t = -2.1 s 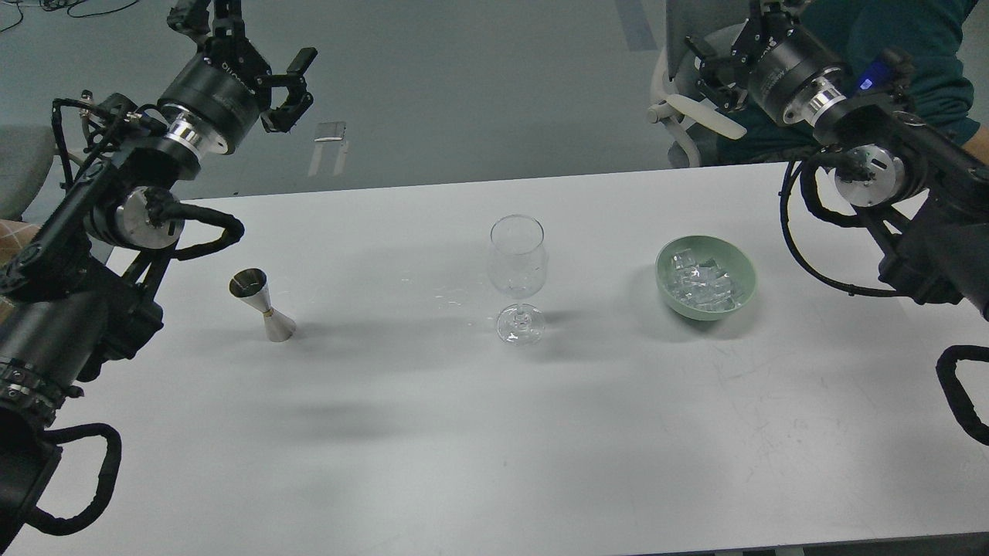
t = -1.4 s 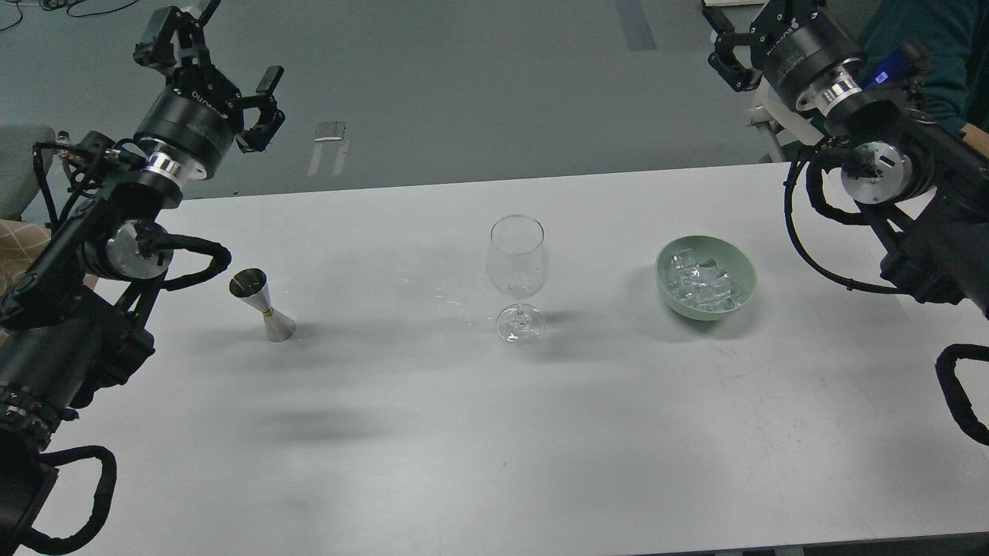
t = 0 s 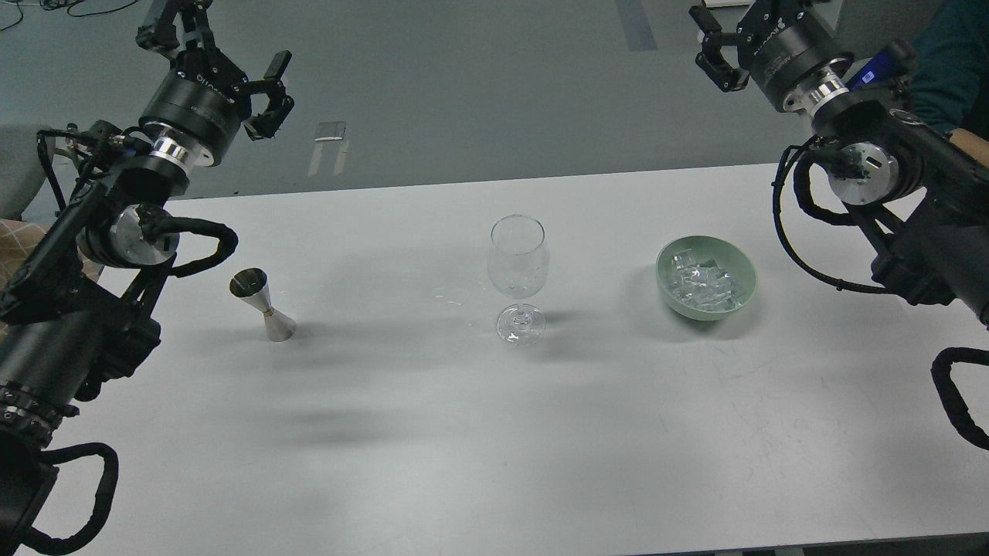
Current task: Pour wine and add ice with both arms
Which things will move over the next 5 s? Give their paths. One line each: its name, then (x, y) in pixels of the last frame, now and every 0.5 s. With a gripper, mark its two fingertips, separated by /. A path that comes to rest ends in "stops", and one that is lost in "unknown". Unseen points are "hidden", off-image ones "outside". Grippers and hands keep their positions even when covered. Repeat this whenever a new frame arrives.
steel jigger: (264, 304) (264, 304) (264, 304) (264, 304) (264, 304) (264, 304) (264, 304) (264, 304) (264, 302) (263, 294) (252, 263)
robot's left gripper: outside/(280, 50) outside/(273, 46) (83, 48)/(175, 104) (85, 259)/(176, 291) (162, 333)/(237, 352) (210, 316)/(279, 332) (233, 304)/(297, 318) (234, 290)/(296, 302) (255, 277)/(287, 284) (265, 277)/(274, 279) (256, 260)/(257, 260)
robot's right gripper: outside/(697, 10) outside/(700, 10) outside/(700, 12) outside/(699, 16) outside/(701, 22) outside/(701, 30) outside/(702, 35) stops

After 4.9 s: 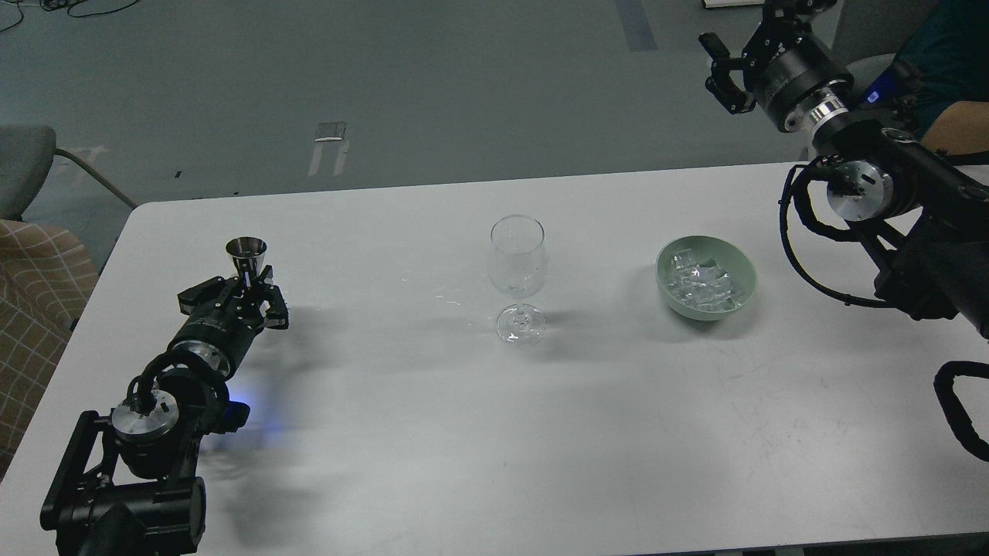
steel jigger: (250, 273) (258, 216) (332, 179) (397, 185) (415, 188) (442, 199) (439, 204) (456, 203) (460, 201) (460, 199) (467, 199)
robot's left gripper: (257, 268)/(260, 269) (276, 210)/(277, 210) (348, 180)/(350, 181) (403, 185)/(405, 186) (418, 188)/(420, 189) (445, 196)/(447, 197) (439, 198)/(441, 200) (455, 198)/(456, 200) (458, 196)/(460, 198) (452, 188)/(453, 190) (456, 183)/(458, 185)

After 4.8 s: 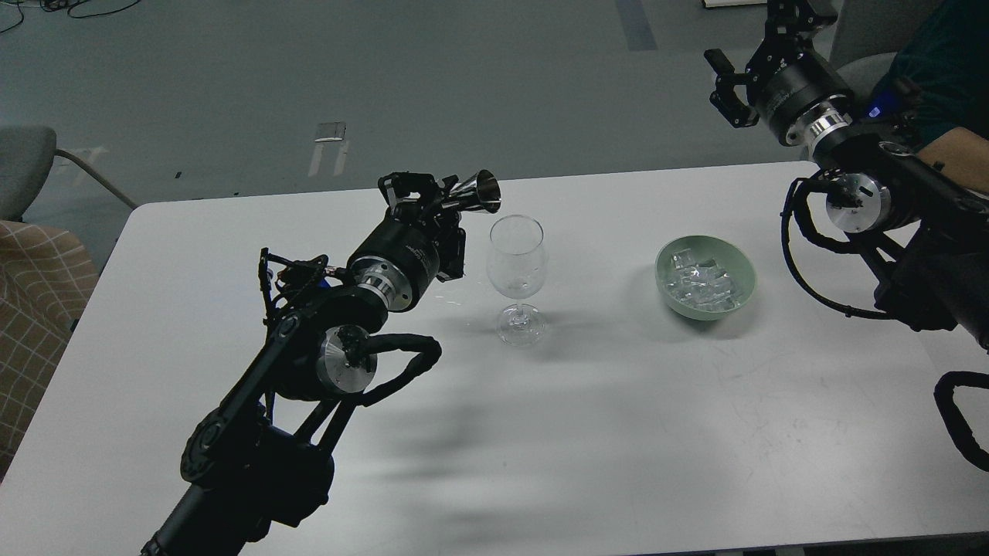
steel jigger: (462, 198) (479, 201) (474, 201) (471, 196) (464, 192) (448, 181) (432, 171) (382, 155) (278, 211) (267, 272) (276, 302)
robot's left gripper: (453, 183)/(454, 186) (469, 184)/(470, 187) (463, 181)/(465, 183) (462, 176)/(463, 179) (451, 164)/(451, 167) (445, 151)/(445, 153) (465, 153)/(465, 155) (376, 138)/(379, 143) (270, 191)/(280, 194) (267, 270)/(289, 276) (264, 274)/(295, 282)
robot's right gripper: outside/(711, 54) outside/(711, 54) outside/(710, 55) outside/(709, 55) outside/(708, 56) outside/(709, 56) outside/(710, 56) outside/(713, 56) outside/(714, 62) (751, 2)/(711, 71) (750, 5)/(711, 74)

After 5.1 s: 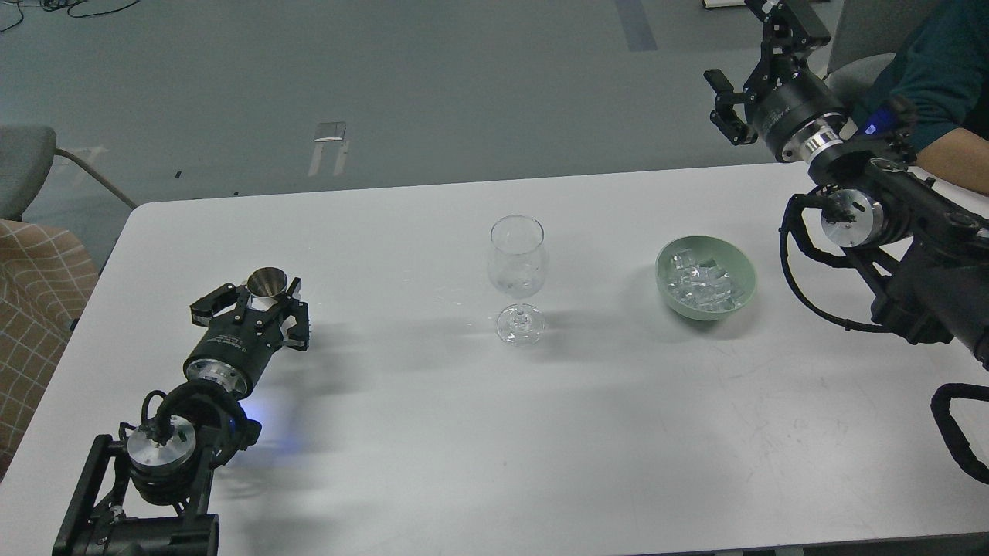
robot's left gripper: (263, 275)/(295, 283) (244, 271)/(308, 288) (237, 280)/(302, 298) (175, 331)/(246, 350) outside/(94, 238) (72, 48)/(151, 111) (115, 35)/(181, 102) (124, 39)/(190, 105) stops
robot's right gripper: (750, 5)/(711, 74) (751, 5)/(712, 73) (751, 5)/(712, 73) (761, 1)/(721, 70) (758, 15)/(753, 77) (747, 189)/(794, 181) (708, 283)/(751, 259) (704, 279)/(740, 252) (684, 289)/(719, 262) (683, 287)/(711, 261) (690, 288)/(705, 273)

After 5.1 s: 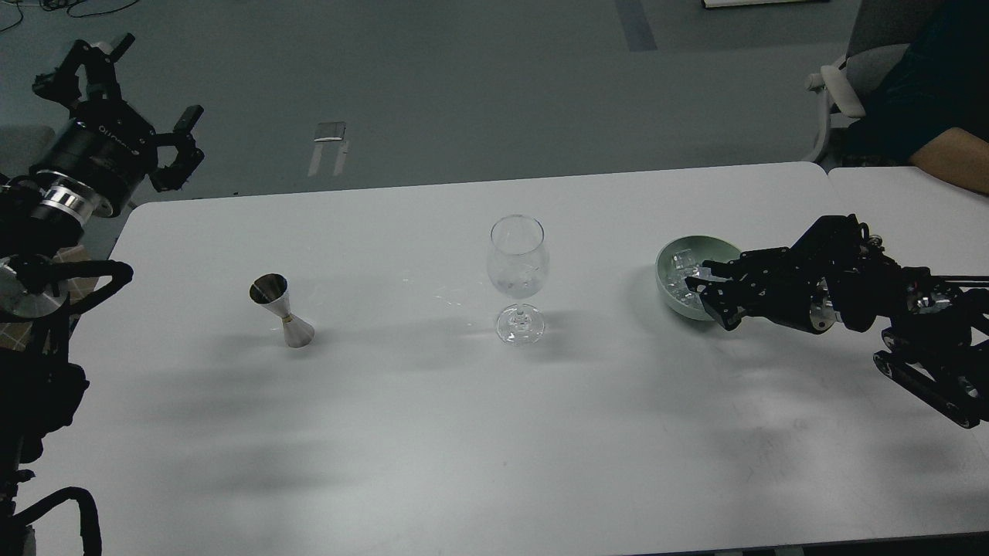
clear ice cube: (700, 275) (705, 256) (697, 173) (623, 176) (551, 168) (533, 170) (524, 194) (515, 217) (521, 251) (521, 280) (521, 281)
robot's right gripper: (692, 289)/(704, 277) (699, 272)/(707, 264) (693, 193)/(701, 182) (623, 198)/(630, 185) (539, 209)/(544, 196) (534, 183)/(541, 169) (537, 212)/(544, 199) (517, 235)/(525, 220) (521, 240)/(531, 222) (512, 242)/(530, 206) (462, 33)/(515, 9)

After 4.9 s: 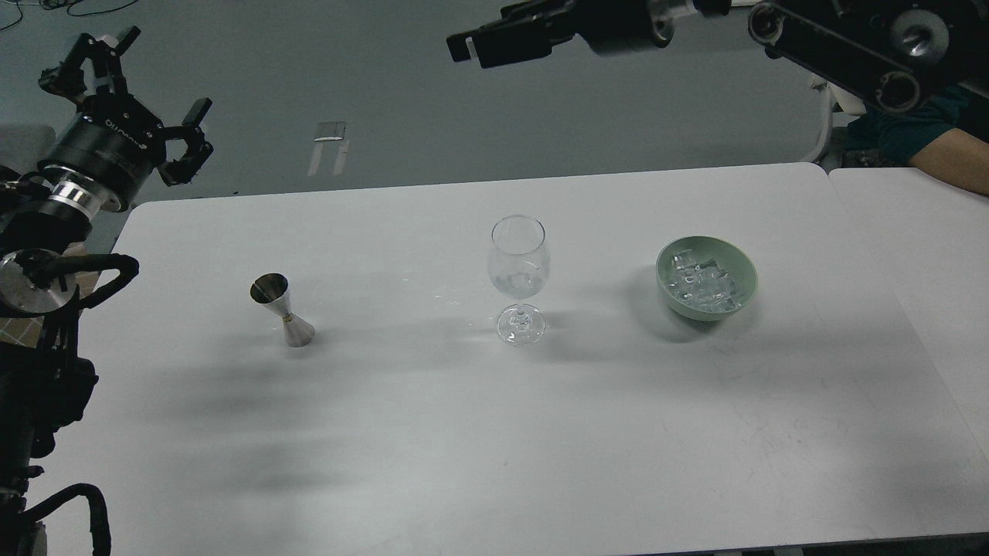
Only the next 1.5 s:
robot's left gripper: (131, 32)/(199, 98) outside/(219, 55) (234, 3)/(281, 71) (240, 2)/(297, 64)
robot's right gripper: (460, 71)/(511, 39) outside outside outside

